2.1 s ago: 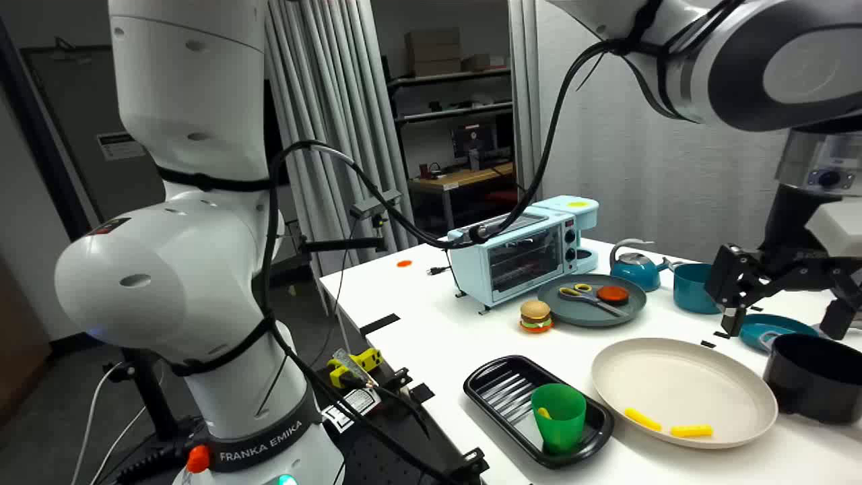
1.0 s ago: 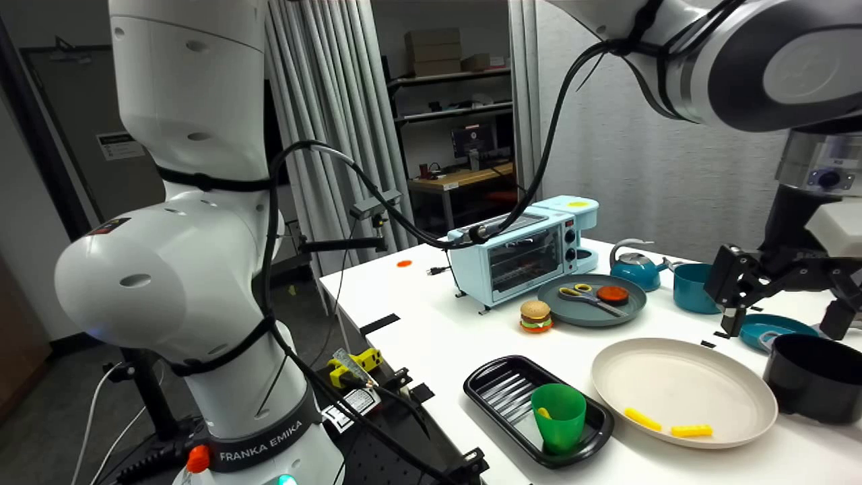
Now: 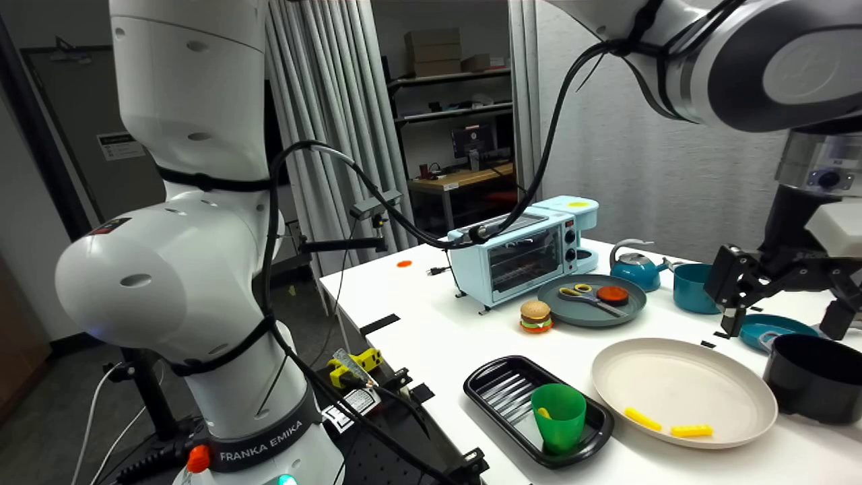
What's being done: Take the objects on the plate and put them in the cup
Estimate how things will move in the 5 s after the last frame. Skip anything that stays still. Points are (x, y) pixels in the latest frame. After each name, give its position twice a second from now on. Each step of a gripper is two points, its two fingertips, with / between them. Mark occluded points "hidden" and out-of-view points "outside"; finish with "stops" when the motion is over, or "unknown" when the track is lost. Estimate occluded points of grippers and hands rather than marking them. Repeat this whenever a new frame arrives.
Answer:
gripper: (829, 339)/(735, 336) (821, 337)/(730, 335) (783, 329)/(708, 335) (768, 339)/(701, 351) (765, 340)/(702, 354) (739, 342)/(702, 366) (714, 349)/(691, 377) (713, 350)/(691, 377) (701, 348)/(689, 378) (694, 363)/(694, 398) (691, 370)/(699, 407)

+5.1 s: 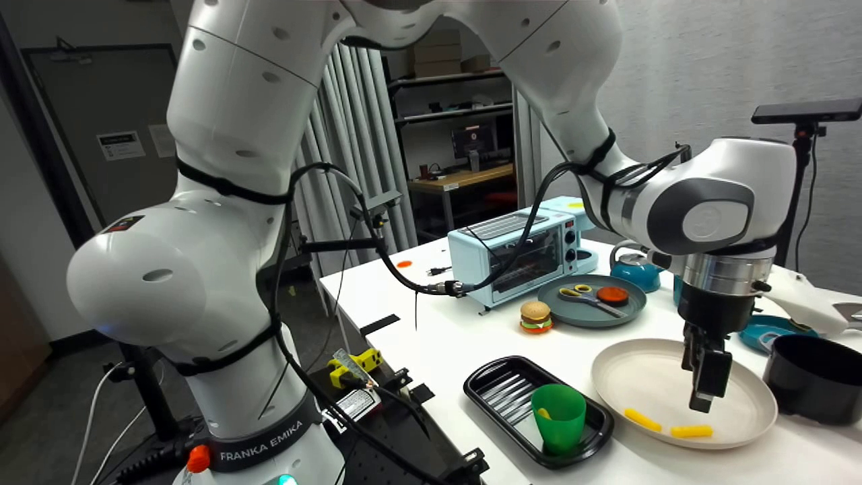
yellow toy fry: (691, 431) (691, 431) (691, 431) (691, 431) (691, 431) (692, 428) (688, 416) (677, 413) (644, 403) (607, 392) (574, 386)
gripper: (690, 372)/(699, 408) (686, 382)/(698, 420) (686, 383)/(701, 423) (678, 391)/(695, 432) (670, 394)/(686, 436) (677, 398)/(691, 432) (687, 409)/(692, 420) (682, 413)/(684, 419) (643, 395)/(645, 401) (593, 383)/(595, 388) (576, 385)/(578, 390)

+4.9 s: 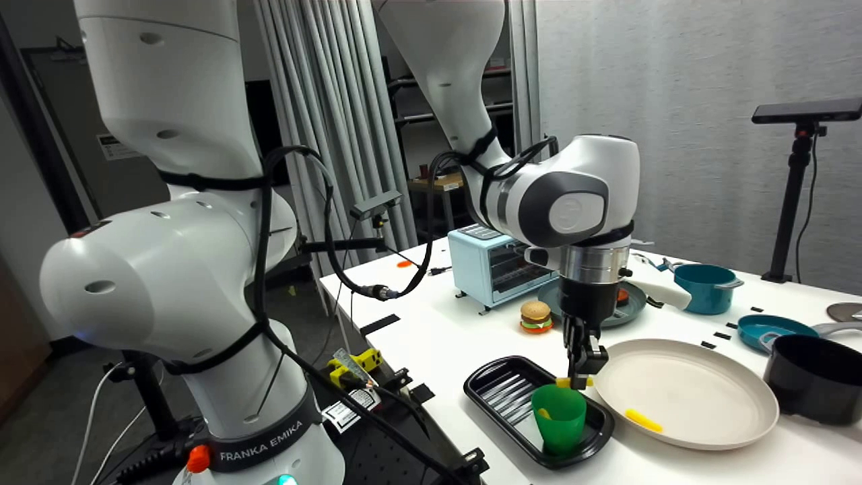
yellow toy fry: (574, 383) (578, 405) hidden hidden hidden hidden hidden hidden hidden hidden hidden
gripper: (576, 382)/(578, 387) (578, 405)/(581, 411) (562, 400)/(572, 418) (566, 370)/(587, 407) (621, 336)/(630, 375) (638, 349)/(640, 388) (640, 365)/(641, 402) (645, 377)/(643, 415) (646, 390)/(643, 428) (648, 395)/(646, 431) (653, 403)/(653, 417)

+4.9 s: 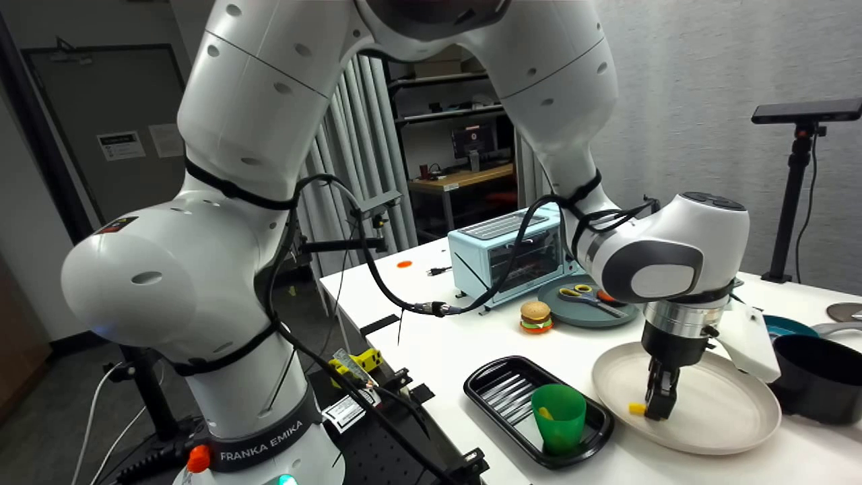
yellow toy fry: (648, 411) (649, 407) (633, 386) (615, 370) (602, 373) (594, 379) hidden hidden hidden hidden hidden
gripper: (652, 402)/(652, 419) (655, 406)/(654, 412) (637, 391)/(637, 396) (621, 369)/(621, 374) (608, 371)/(609, 376) (591, 384)/(592, 389) (570, 394)/(573, 406) (559, 384)/(569, 417) (568, 364)/(581, 401) (586, 332)/(603, 368) (586, 307)/(601, 342)

